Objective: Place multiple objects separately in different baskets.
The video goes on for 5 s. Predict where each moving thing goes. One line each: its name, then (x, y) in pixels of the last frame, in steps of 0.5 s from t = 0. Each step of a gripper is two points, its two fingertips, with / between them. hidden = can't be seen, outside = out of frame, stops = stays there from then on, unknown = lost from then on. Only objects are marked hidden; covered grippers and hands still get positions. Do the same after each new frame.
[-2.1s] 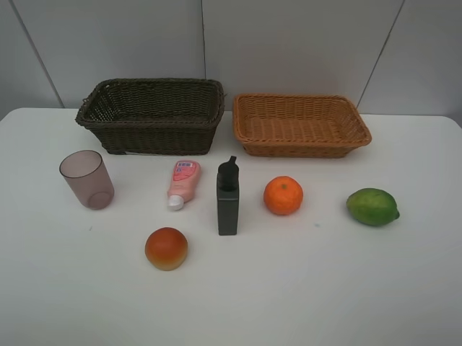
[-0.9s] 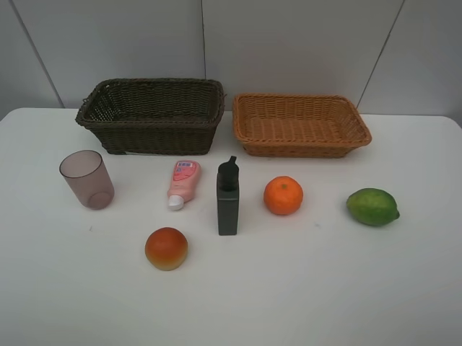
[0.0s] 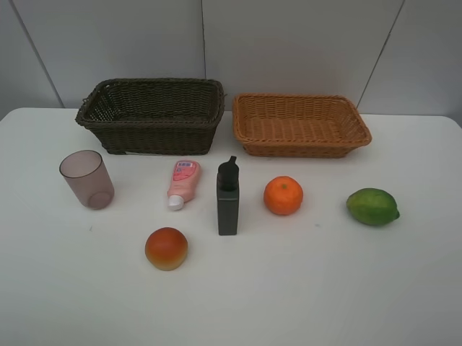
green lime: (373, 207) (373, 207) (373, 207) (373, 207) (373, 207) (373, 207) (371, 208) (369, 211) (368, 197) (360, 165) (343, 132)
right gripper: outside (372, 166)/(429, 155) (371, 183)/(404, 162) (370, 199)/(385, 172) (368, 213)/(380, 185) (367, 222)/(378, 192) (362, 233)/(374, 199) (361, 235)/(372, 204) (359, 220)/(372, 193) (344, 183)/(370, 164) (318, 143)/(364, 135)

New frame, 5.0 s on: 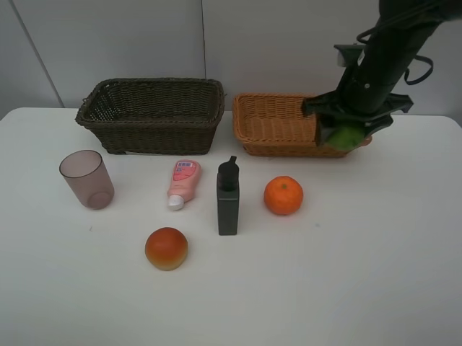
green lime: (346, 134) (324, 114) (314, 111) (313, 121) (311, 124) (309, 124) (309, 124) hidden hidden hidden hidden
right gripper: (320, 144)/(366, 136) (302, 125)/(343, 118) (296, 120)/(330, 115) (293, 126)/(330, 123) (291, 127)/(336, 125) (287, 138)/(337, 136) (267, 170)/(321, 169) (255, 179)/(308, 179) (261, 184)/(313, 185) (260, 196)/(311, 197) (260, 203)/(308, 204)

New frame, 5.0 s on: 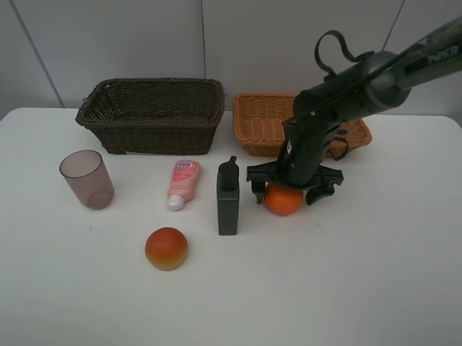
orange tangerine: (283, 195) (287, 196) (288, 197) (291, 194) (291, 162) (280, 130) (271, 101) (271, 114) (276, 112) (280, 110) (282, 109)
right gripper: (259, 203)/(308, 204) (266, 204)/(307, 203) (266, 205)/(308, 204) (268, 204)/(310, 201) (269, 175)/(310, 167) (259, 140)/(299, 134) (250, 108)/(289, 104) (248, 117)/(288, 114) (232, 116)/(280, 112) (217, 115)/(272, 111) (204, 139)/(264, 135)

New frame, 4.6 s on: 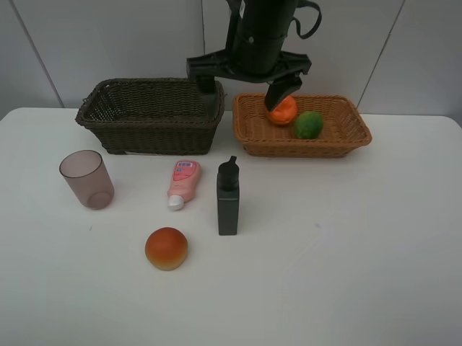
black pump bottle: (228, 197) (228, 197) (228, 197) (228, 197) (228, 197) (228, 197) (228, 197) (230, 196) (215, 148) (186, 76) (173, 66)
right gripper: (212, 115)/(269, 110) (200, 148)/(262, 144) (196, 174)/(258, 170) (200, 190)/(260, 185) (206, 200)/(261, 195) (214, 198)/(243, 195) (215, 197)/(241, 195) (217, 197)/(243, 194) (201, 145)/(229, 141) (169, 70)/(200, 66) (158, 63)/(182, 64)

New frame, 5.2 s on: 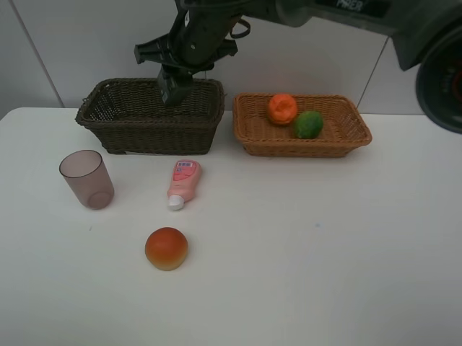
black pump bottle: (178, 77) (178, 94) (178, 103) stops
right gripper: (163, 76)/(183, 79) (166, 93)/(180, 99) (161, 100)/(178, 114) (161, 91)/(199, 96) (240, 112)/(291, 111) (360, 118)/(417, 116) outside outside outside outside outside

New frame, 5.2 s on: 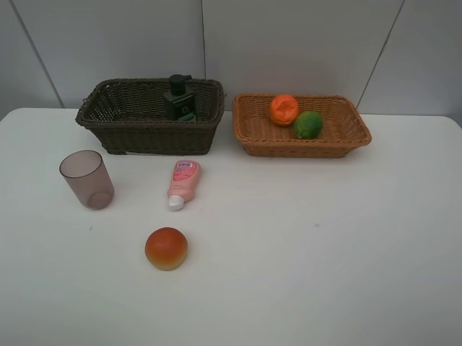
left gripper: outside outside outside outside (54, 150)/(27, 135) (100, 174)/(72, 157) (114, 187)/(82, 169) (119, 197)/(89, 178) (117, 200)/(94, 184) (113, 200)/(102, 191) (113, 200)/(102, 191)

